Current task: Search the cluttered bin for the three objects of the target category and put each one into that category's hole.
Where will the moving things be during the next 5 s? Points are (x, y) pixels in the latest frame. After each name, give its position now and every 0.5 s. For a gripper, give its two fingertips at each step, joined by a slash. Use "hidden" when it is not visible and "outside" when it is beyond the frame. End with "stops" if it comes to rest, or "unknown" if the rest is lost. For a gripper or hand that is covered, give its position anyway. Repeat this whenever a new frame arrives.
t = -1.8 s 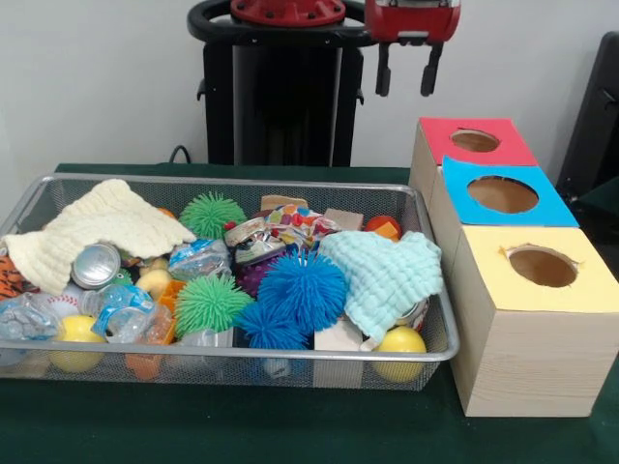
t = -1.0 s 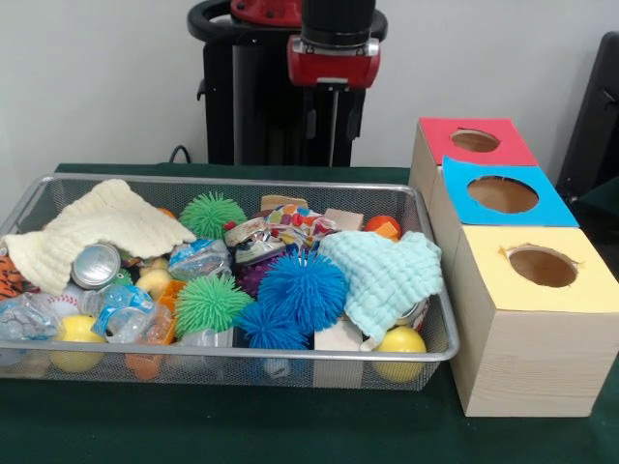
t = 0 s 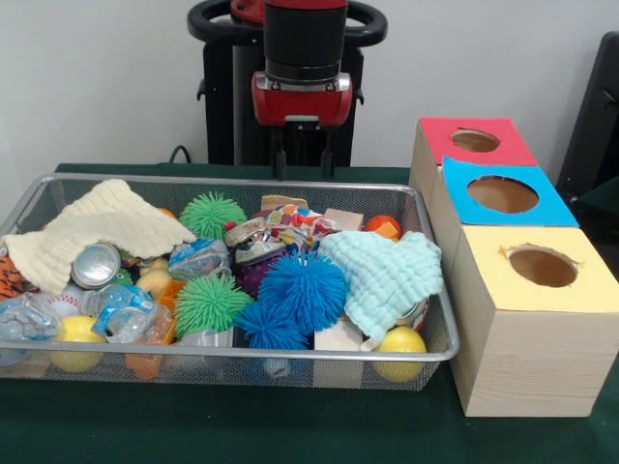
crushed plastic bottle with blue label: (201, 261) (201, 261) (201, 261) (201, 261) (201, 261) (201, 261) (203, 261) (204, 260) (203, 259) (208, 262) (213, 273)
crushed metal can: (254, 242) (254, 242) (254, 242) (254, 242) (254, 242) (254, 242) (268, 237) (271, 235) (262, 238) (259, 240) (257, 243)
robot gripper: (280, 179)/(328, 177) (242, 200)/(292, 198) (209, 219)/(260, 217) (195, 233)/(244, 230) (179, 241)/(227, 236) (148, 241)/(194, 237) (183, 250)/(228, 243) (195, 253)/(240, 246) (165, 245)/(210, 240) (163, 248)/(208, 244) (173, 266)/(217, 260)

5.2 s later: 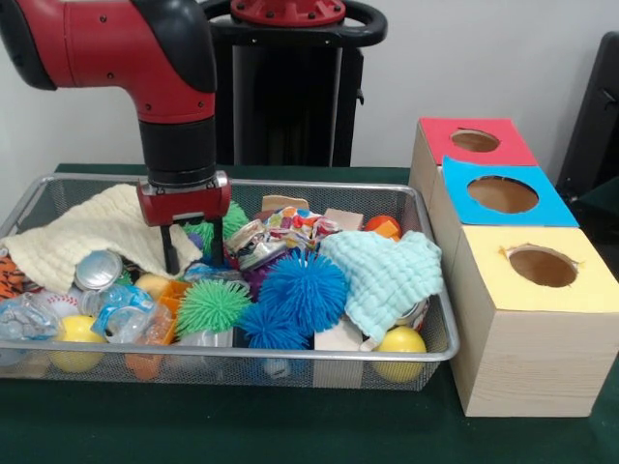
silver can: (98, 271) (98, 271) (98, 271) (97, 270) (97, 270) (97, 270) (97, 270) (103, 269) (107, 263) stops
crushed plastic bottle with blue label: (215, 278) (216, 280) (215, 277) (217, 279) (216, 273) (212, 263) (212, 263) (212, 263) (215, 261) stops
crushed metal can: (255, 245) (255, 246) (256, 244) (257, 243) (259, 241) (261, 239) (261, 239) (261, 239) (265, 238) stops
robot gripper: (173, 274)/(218, 267) (175, 276)/(219, 268) (172, 272)/(218, 263) (168, 275)/(214, 265) (164, 270)/(211, 261) (141, 277)/(191, 270) (111, 280)/(161, 274) (118, 281)/(167, 275) (135, 286)/(181, 282) (140, 290)/(185, 285) (140, 287)/(185, 281)

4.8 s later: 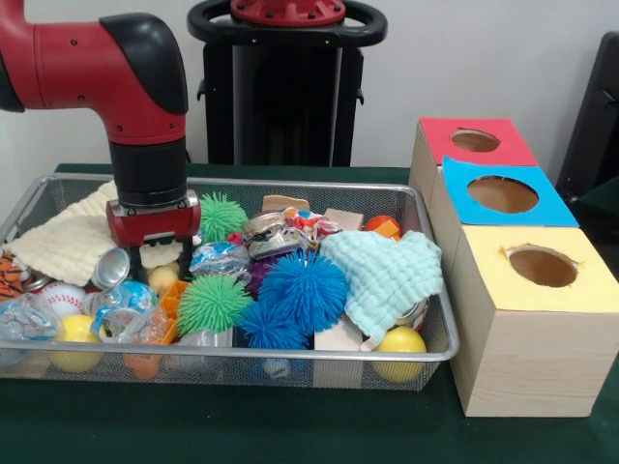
small yellow plush toy: (162, 277) (161, 273) (161, 269) (162, 265) (163, 264) (165, 256) (172, 213) (194, 168) (234, 122) (301, 85) (355, 67)
cream cloth: (99, 231) (98, 228) (97, 224) (97, 222) (97, 221) (97, 221) (95, 219) (96, 220) stops
silver can: (110, 268) (109, 261) (108, 255) (111, 254) (112, 254) (111, 255) (109, 258) stops
robot gripper: (140, 289)/(186, 284) (140, 284)/(184, 276) (141, 280)/(182, 268) (148, 280)/(177, 264) (152, 280)/(175, 263) (154, 273)/(177, 256) (158, 228)/(183, 221) (178, 181)/(204, 177) (217, 133)/(242, 131) (283, 99)/(310, 101) (340, 82)/(366, 85)

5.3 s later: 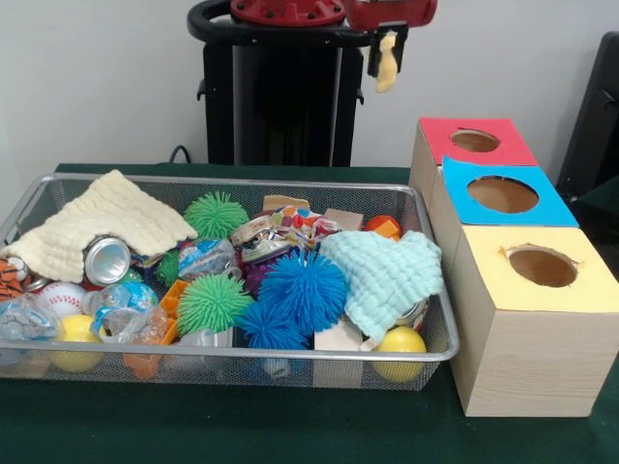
small yellow plush toy: (387, 63) (422, 70) (436, 82) (439, 93) (457, 92) (464, 93) (455, 106) (451, 118) (460, 95) (471, 53) (476, 50)
robot gripper: (372, 76)/(397, 74) (409, 82)/(433, 81) (423, 94)/(446, 93) (426, 103)/(449, 102) (443, 102)/(466, 101) (451, 103)/(473, 102) (441, 115)/(463, 115) (438, 126)/(459, 126) (446, 103)/(468, 103) (457, 62)/(481, 63) (463, 60)/(486, 61)

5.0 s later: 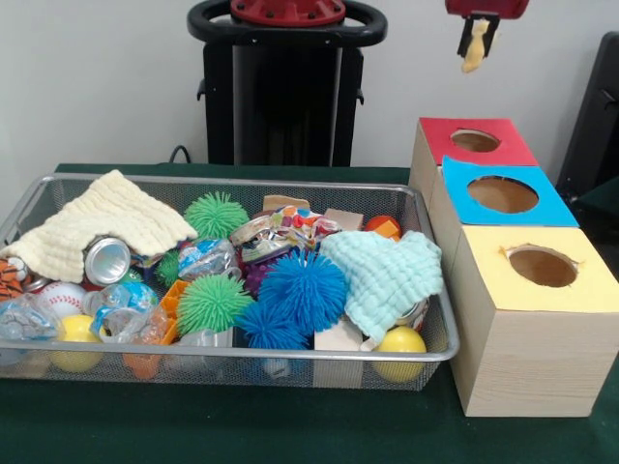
small yellow plush toy: (475, 46) (489, 82) (488, 101) (485, 109) (481, 116) (473, 134) (466, 153) hidden hidden hidden hidden
robot gripper: (461, 56)/(485, 57) (474, 92)/(498, 93) (473, 112)/(498, 114) (470, 120)/(496, 122) (466, 128)/(491, 129) (458, 143)/(483, 145) (452, 162)/(476, 165) (452, 174)/(476, 177) (451, 175)/(477, 178) (450, 175)/(483, 178) (451, 175)/(486, 178)

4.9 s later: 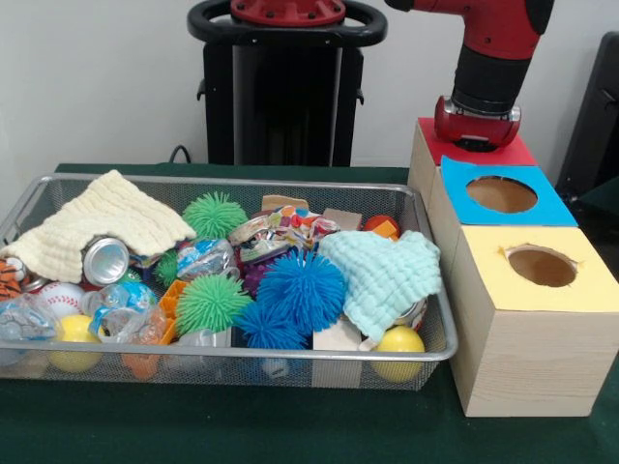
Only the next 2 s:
robot gripper: (451, 175)/(486, 178) (451, 175)/(486, 178) (451, 175)/(486, 178) (454, 171)/(488, 174) (454, 152)/(490, 156)

